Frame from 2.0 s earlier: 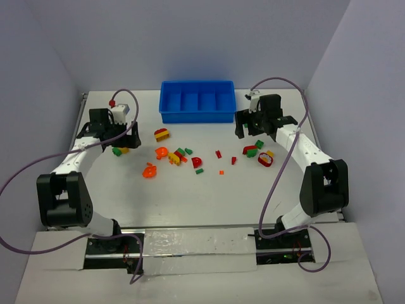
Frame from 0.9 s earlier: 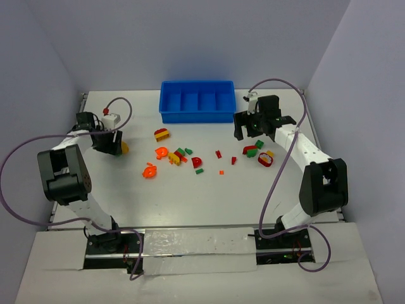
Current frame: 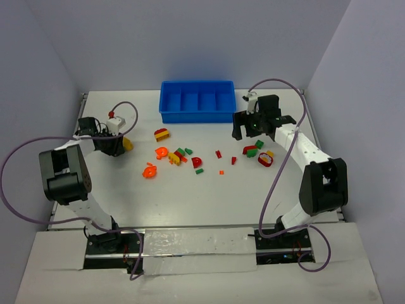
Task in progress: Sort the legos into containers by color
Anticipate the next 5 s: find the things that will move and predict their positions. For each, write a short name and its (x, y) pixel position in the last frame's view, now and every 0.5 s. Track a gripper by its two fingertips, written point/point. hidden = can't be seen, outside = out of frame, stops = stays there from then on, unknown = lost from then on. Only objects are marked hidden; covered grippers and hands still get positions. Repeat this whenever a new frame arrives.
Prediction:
yellow rounded brick: (127, 144) (150, 136) (178, 145) (185, 147) (188, 148) (198, 127) (219, 98) (230, 85) hidden hidden hidden
robot's left gripper: (119, 149)/(124, 151) (148, 136)/(152, 142) (172, 146)/(175, 153) (177, 146)/(180, 154) (177, 148)/(180, 155) (167, 154)/(171, 160) (159, 85)/(165, 88) (164, 94)/(169, 95) (164, 89)/(170, 91) stops
robot's right gripper: (232, 135)/(250, 130) (210, 124)/(225, 122) (184, 142)/(196, 141) (182, 144)/(189, 145) (184, 143)/(187, 144) (193, 135)/(196, 136) (225, 71)/(233, 70) (227, 79)/(234, 79) (223, 80)/(230, 80) (220, 83)/(227, 82) (219, 81)/(226, 81)

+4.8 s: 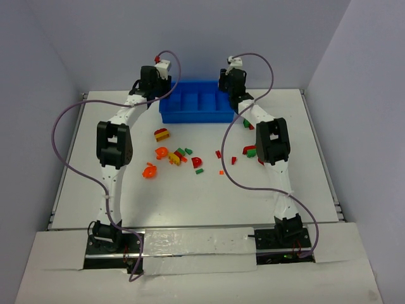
yellow rounded brick: hidden (221, 89) (224, 104) stops
robot's left gripper: (165, 90)/(171, 92) (165, 90)/(171, 92) (167, 92)/(173, 93) (168, 92)/(174, 94) (167, 89)/(179, 93) (162, 77)/(177, 83) (152, 105)/(167, 112) (153, 115)/(167, 120) stops
robot's right gripper: (219, 81)/(226, 80) (218, 80)/(227, 80) (215, 86)/(230, 85) (216, 75)/(233, 75) (217, 77)/(234, 77) (236, 77)/(255, 75) (258, 129)/(274, 123) (260, 139)/(272, 134) (259, 143)/(269, 135) (257, 150)/(265, 142) (260, 149)/(264, 144)

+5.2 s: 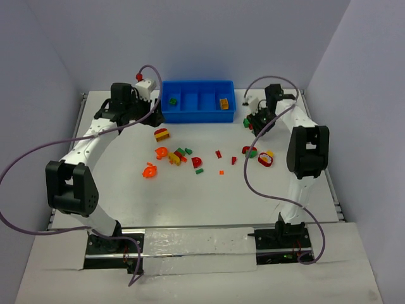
green square brick: hidden (197, 79) (171, 96) (171, 90) (176, 103) stops
robot's left gripper: (151, 114)/(165, 119) (139, 111)/(152, 113) (136, 111)/(149, 111) (136, 111)/(149, 111) (138, 127)/(152, 129) (160, 143)/(172, 149) (172, 143)/(182, 149) (177, 146)/(186, 152) (177, 152)/(184, 156) stops
robot's right gripper: (256, 136)/(260, 132) (192, 84)/(197, 79) (169, 101)/(175, 98) (165, 92)/(175, 88) (167, 96)/(182, 90) (214, 70)/(233, 68) (223, 104)/(241, 102) (232, 107)/(250, 106) (236, 108)/(254, 108) stops

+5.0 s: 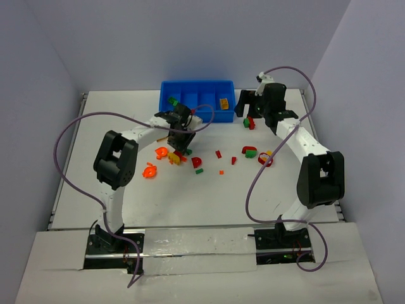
red square brick: (178, 155) (181, 137) (183, 128) (186, 128) (186, 127) (186, 125) (186, 123) (190, 127) (204, 122) (211, 121) (213, 122)
long yellow brick: (174, 158) (178, 141) (183, 133) (186, 132) (188, 131) (188, 129) (187, 127) (191, 132) (205, 127) (212, 127) (214, 127)
robot's left gripper: (179, 150)/(184, 153) (180, 128)/(186, 130) (180, 121)/(187, 121) (184, 121)/(191, 120) (185, 120)/(192, 119) (186, 119)/(192, 117) (183, 116)/(189, 114) (169, 106)/(176, 104) (171, 99)/(178, 98) (167, 99)/(173, 99) (169, 101)/(175, 102)
robot's right gripper: (236, 109)/(253, 109) (226, 111)/(241, 112) (191, 127)/(204, 127) (187, 128)/(200, 129) (186, 127)/(196, 128) (186, 125)/(192, 126) (186, 124)/(192, 124) (189, 131)/(195, 131) (204, 123)/(209, 124) (212, 123)/(218, 122) (213, 124)/(219, 124)

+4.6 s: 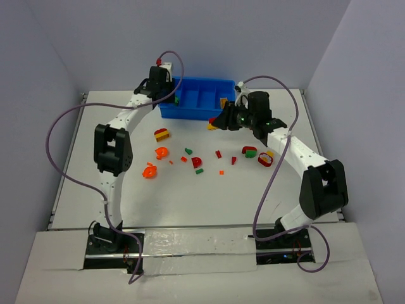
red square brick: (213, 121) (213, 122) (213, 122) (213, 122) (212, 123) (210, 126) (206, 135) (204, 141) stops
long yellow brick: (214, 127) (214, 127) (214, 128) (214, 128) (213, 129) (211, 133) (208, 142) (206, 148) stops
robot's left gripper: (168, 99)/(174, 99) (168, 101)/(174, 101) (166, 103)/(175, 104) (166, 106)/(177, 107) (171, 100)/(188, 101) (187, 104)/(191, 115) (200, 128)/(201, 140) (203, 134)/(204, 145) (205, 137)/(205, 146) (205, 143)/(205, 148) (205, 142)/(205, 147)
robot's right gripper: (213, 123)/(218, 122) (213, 124)/(219, 124) (213, 124)/(219, 124) (213, 124)/(219, 124) (212, 122)/(218, 122) (209, 130)/(212, 127) (207, 140)/(208, 135) (206, 145)/(207, 139) (205, 146)/(205, 140) stops

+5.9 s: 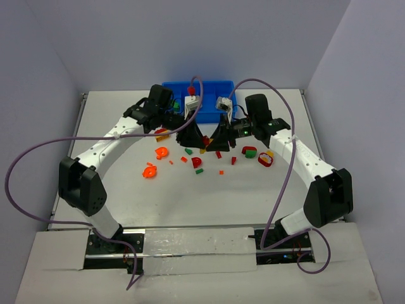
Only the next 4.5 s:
red square brick: (206, 141) (192, 122) (177, 102) hidden hidden hidden hidden hidden hidden (185, 98)
long yellow brick: (206, 146) (218, 132) (230, 116) (231, 97) (226, 87) hidden (223, 99) stops
robot's left gripper: (205, 141)/(206, 147) (204, 140)/(205, 144) (174, 104)/(177, 107) (177, 87)/(182, 89) (183, 90)/(189, 91) (184, 89)/(189, 90) (184, 89)/(189, 91) (185, 90)/(190, 92) (183, 87)/(193, 91) (179, 81)/(192, 86)
robot's right gripper: (206, 148)/(207, 143) (207, 148)/(207, 142) (230, 120)/(234, 117) (231, 94)/(238, 93) (223, 86)/(230, 85) (221, 89)/(228, 89) (215, 88)/(228, 86) (216, 75)/(231, 73) (216, 81)/(231, 79) (220, 94)/(234, 87)

